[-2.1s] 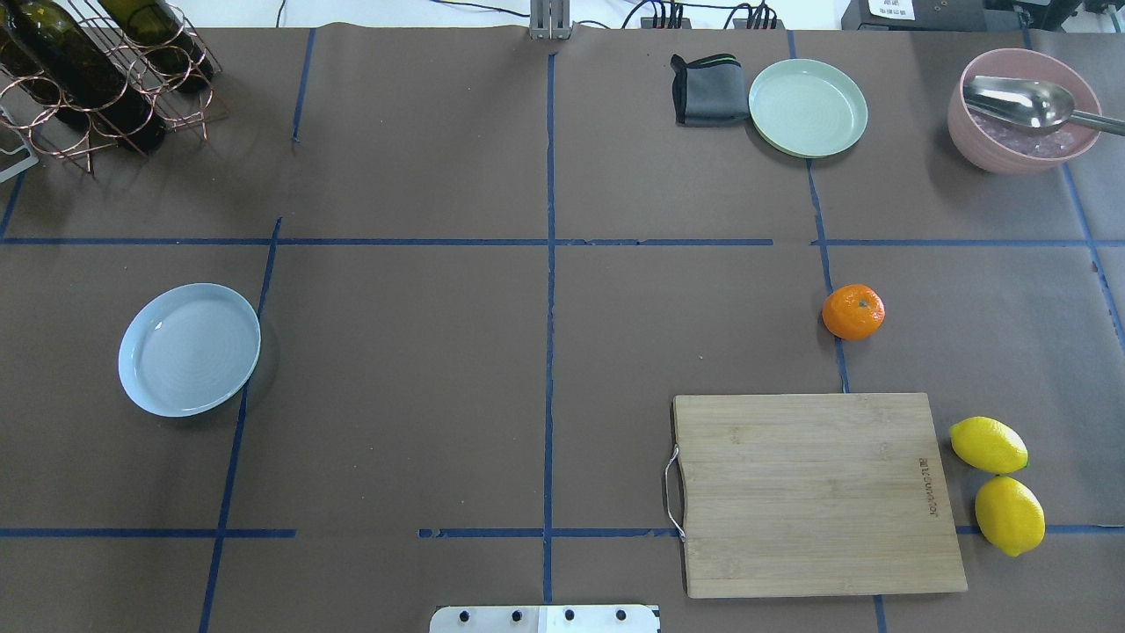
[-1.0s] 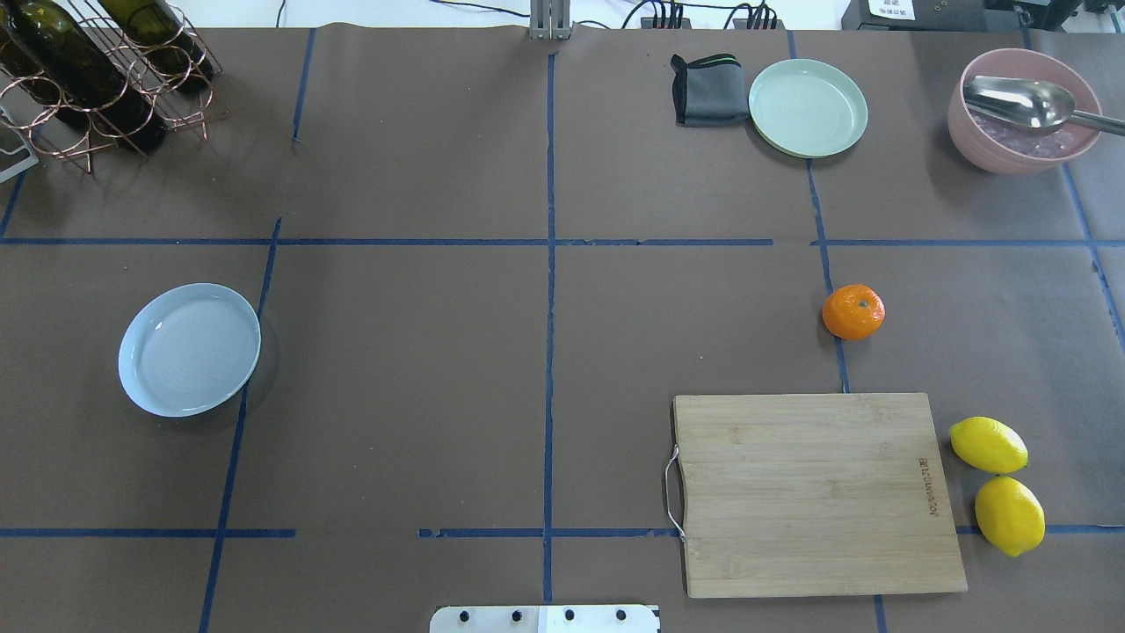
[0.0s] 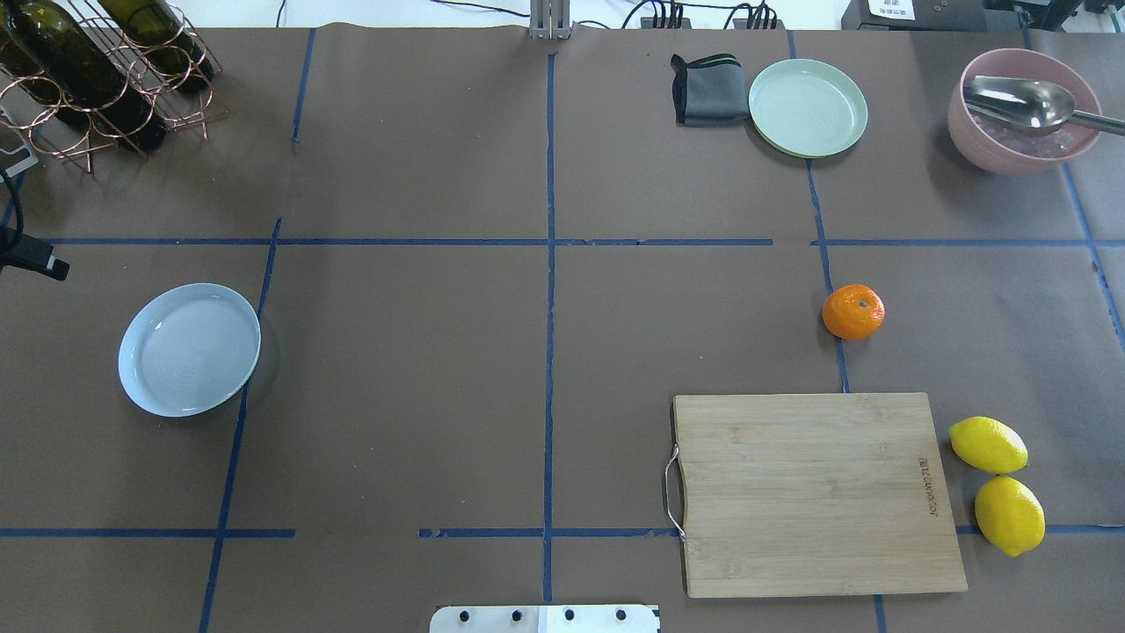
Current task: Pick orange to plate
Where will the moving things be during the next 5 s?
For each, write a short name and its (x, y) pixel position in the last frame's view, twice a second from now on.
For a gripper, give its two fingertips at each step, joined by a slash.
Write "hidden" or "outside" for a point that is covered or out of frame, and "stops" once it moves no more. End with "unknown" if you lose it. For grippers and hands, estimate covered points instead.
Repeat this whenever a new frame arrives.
light blue plate: (190, 350) (190, 350) (190, 350) (190, 350) (190, 350) (192, 350) (190, 345) (225, 313) (306, 248) (384, 222) (458, 260)
robot's left gripper: outside/(60, 274) (60, 312)/(123, 306) (102, 343)/(159, 334) (107, 347)/(154, 339) (108, 351)/(150, 345) (123, 351)/(140, 349) (122, 353)/(125, 353) (102, 303)/(104, 302) (187, 228)/(188, 227) (336, 250)/(337, 249) (423, 306)/(424, 305)
robot's right gripper: outside outside outside outside outside outside outside outside outside (1054, 177)/(1123, 182) (983, 188)/(1054, 197)

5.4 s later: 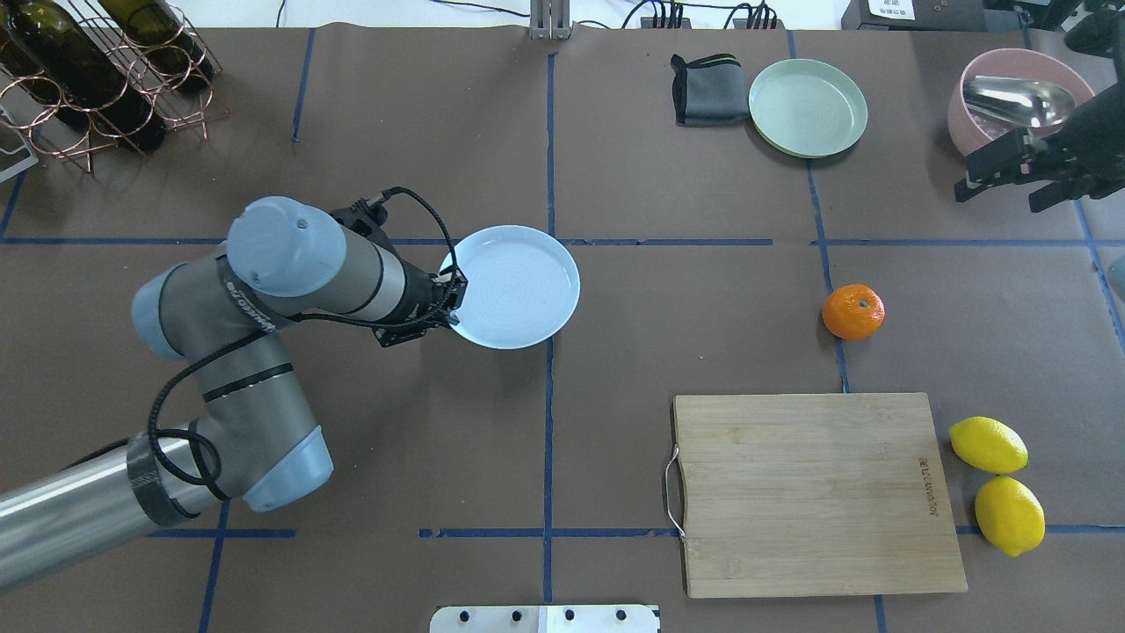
light blue plate: (510, 287) (539, 319) (546, 325) stops
orange: (853, 311) (853, 311) (853, 311) (853, 311) (853, 311) (853, 311) (850, 309) (842, 304) (833, 299) (805, 280) (670, 271)
robot's left gripper: (470, 332)/(472, 331) (486, 355)/(487, 354) (459, 350)/(492, 329) (404, 305)/(461, 272) (371, 280)/(429, 246) (358, 268)/(416, 233) (351, 265)/(409, 230) (339, 270)/(396, 235) (314, 256)/(372, 222) (233, 229)/(298, 208) (122, 213)/(193, 216)
robot's right gripper: (931, 204)/(1001, 213) (891, 231)/(961, 237) (866, 261)/(935, 262) (837, 270)/(904, 268) (829, 285)/(895, 281) (828, 297)/(892, 292) (822, 311)/(886, 305) (825, 314)/(881, 309) (810, 301)/(861, 296) (744, 269)/(796, 265) (639, 270)/(692, 266)

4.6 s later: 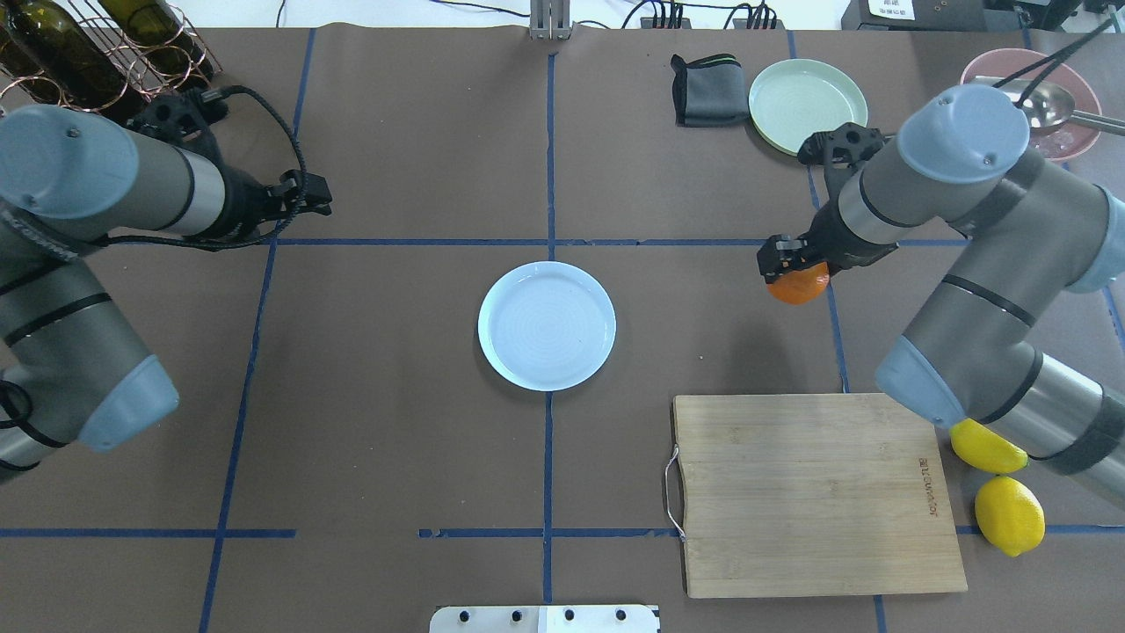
orange: (798, 276) (643, 271) (586, 281) (557, 311) stops
robot's left gripper: (207, 223)/(274, 207) (98, 214)/(170, 221) outside/(68, 224) outside/(13, 215) outside outside outside outside outside stops
robot's right gripper: (721, 267)/(774, 263) (616, 270)/(669, 266) (546, 287)/(598, 281) (534, 313)/(583, 306) (509, 308)/(574, 303) (533, 263)/(602, 263) (660, 207)/(732, 205) (847, 160)/(913, 151) (1039, 161)/(1100, 145) outside outside

